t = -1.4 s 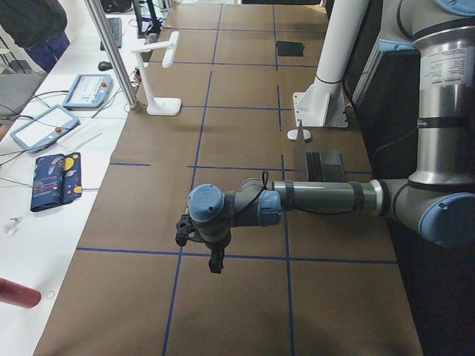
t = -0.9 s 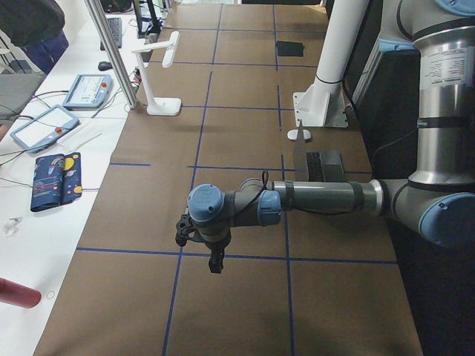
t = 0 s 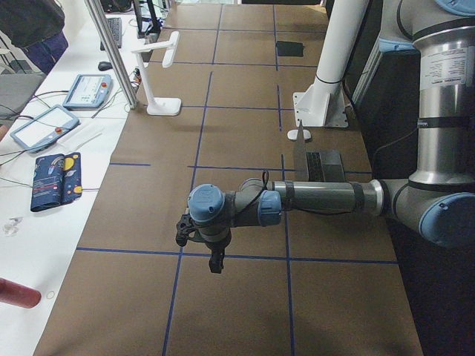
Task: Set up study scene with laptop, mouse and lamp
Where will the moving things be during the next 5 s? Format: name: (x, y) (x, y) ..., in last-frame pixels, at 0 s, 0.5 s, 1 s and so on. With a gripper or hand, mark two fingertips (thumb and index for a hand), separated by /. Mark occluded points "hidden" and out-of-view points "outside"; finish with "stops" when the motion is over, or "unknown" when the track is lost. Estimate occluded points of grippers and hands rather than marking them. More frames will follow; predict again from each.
robot's left gripper: (221, 267)/(225, 239) (220, 265)/(224, 237) (219, 249)/(222, 222) (234, 213)/(230, 188) (257, 184)/(243, 164) (271, 162)/(254, 144) (277, 144)/(259, 128) (279, 140)/(260, 126) (290, 138)/(270, 128) (307, 138)/(285, 132) (317, 143)/(294, 140)

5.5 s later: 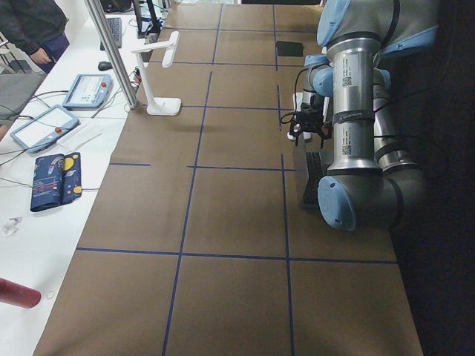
grey open laptop: (318, 175) (318, 175) (317, 175) (311, 176) (303, 176) (284, 177) (261, 171) (241, 154) (224, 137) (221, 128) (219, 120)
human hand on the left: (50, 59)/(49, 63) (52, 59)/(50, 63) (53, 59)/(50, 63) outside outside (45, 69)/(42, 73) (35, 73)/(32, 77) (39, 73)/(36, 77) (45, 72)/(42, 76) stops
robot's left gripper: (320, 148)/(298, 146) (322, 151)/(300, 150) (316, 153)/(298, 151) (301, 149)/(299, 149) (292, 148)/(290, 148) (273, 146)/(272, 146) (248, 139)/(247, 139) (225, 124)/(224, 124) (211, 102)/(210, 102) (207, 87)/(205, 87) (205, 82)/(204, 82)

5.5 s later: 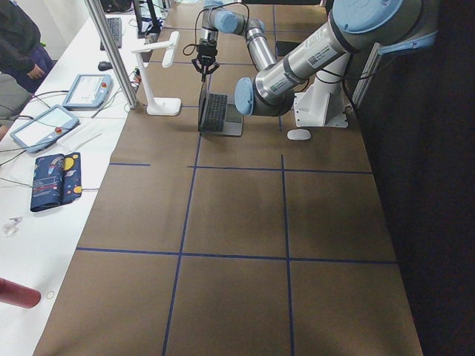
human hand on the right: outside outside outside outside outside (49, 50)/(47, 56) (49, 51)/(47, 57) (50, 53)/(46, 59) (50, 48)/(47, 55) (49, 38)/(50, 42) (48, 35)/(49, 40)
robot's left gripper: (204, 82)/(203, 82) (204, 82)/(203, 82) (209, 82)/(198, 80) (216, 76)/(198, 72) (228, 82)/(211, 76) (247, 97)/(232, 88) (257, 105)/(244, 95) (271, 105)/(259, 93) (276, 105)/(264, 93) stops
robot's right gripper: outside outside outside outside outside outside outside (241, 12)/(243, 7) (249, 21)/(251, 16) (258, 27)/(260, 22) (266, 35)/(267, 28)

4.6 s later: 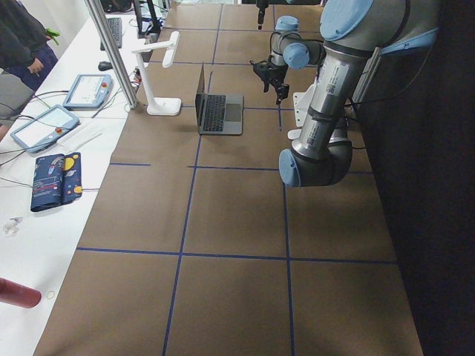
human hand on the left: (42, 67)/(39, 73) (36, 71)/(33, 76) (30, 74)/(27, 79) (26, 77)/(24, 81) (29, 77)/(26, 81) (30, 78)/(27, 81) stops
human hand on the right: (49, 35)/(50, 39) (47, 35)/(49, 40) (46, 35)/(48, 40) (44, 34)/(46, 40) (43, 32)/(45, 38) (41, 32)/(43, 38) (39, 32)/(42, 39) (38, 33)/(41, 39) stops
robot's right gripper: (260, 30)/(262, 23) (267, 35)/(268, 28) (274, 38)/(275, 31) (279, 43)/(280, 36) (283, 46)/(283, 38) (286, 46)/(286, 38) (287, 46)/(288, 38) (288, 44)/(288, 39) (288, 42)/(288, 41) (288, 42)/(288, 42) (286, 46)/(286, 45)

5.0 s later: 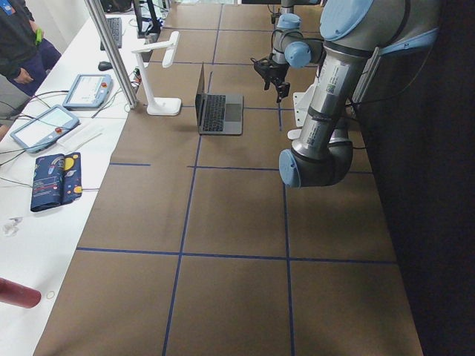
black mouse pad: hidden hidden (265, 63) (251, 70) (237, 76) (231, 80) (225, 83) stops
human hand on the left: (33, 79)/(29, 83) (32, 78)/(29, 82) (32, 77)/(28, 81) (32, 77)/(28, 80) (31, 77)/(27, 80) (25, 77)/(22, 81) (23, 73)/(20, 77) (37, 44)/(36, 50) (42, 43)/(42, 49) (45, 50)/(46, 56) outside
human hand on the right: (36, 30)/(38, 36) (39, 33)/(43, 38) (42, 35)/(48, 40) (42, 36)/(49, 40) (42, 37)/(49, 40) (41, 39)/(47, 42) (39, 40)/(46, 44) (40, 38)/(46, 42) (39, 38)/(45, 43) (38, 40)/(43, 44) (39, 42)/(43, 47)
robot's left gripper: (278, 102)/(267, 91) (278, 102)/(266, 91) (278, 104)/(266, 92) (277, 104)/(266, 92) (276, 104)/(265, 92) (276, 104)/(265, 92) (276, 105)/(265, 93) (277, 111)/(270, 99) (288, 122)/(284, 109) (296, 130)/(295, 117) (297, 136)/(297, 123)
robot's right gripper: (287, 45)/(287, 45) (279, 50)/(279, 50) (266, 55)/(266, 55) (250, 60)/(250, 60) (237, 68)/(237, 68) (230, 75)/(230, 75) (224, 74)/(224, 73) (219, 60)/(222, 54) (219, 44)/(222, 38) (224, 31)/(224, 24) (226, 18)/(225, 10)

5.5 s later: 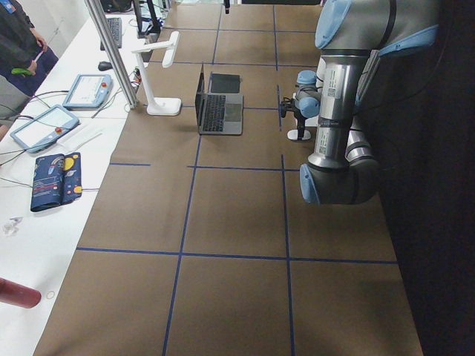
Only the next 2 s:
white computer mouse: (299, 135) (299, 135) (299, 136) (287, 126) (274, 116)
human hand on the right: (39, 45)/(42, 51) (37, 47)/(40, 53) (35, 49)/(37, 55) (41, 39)/(41, 45) (47, 28)/(46, 33)
robot's left gripper: (299, 139)/(299, 127) (300, 142)/(300, 130) (300, 141)/(300, 131) (297, 134)/(297, 126) (279, 123)/(280, 115)

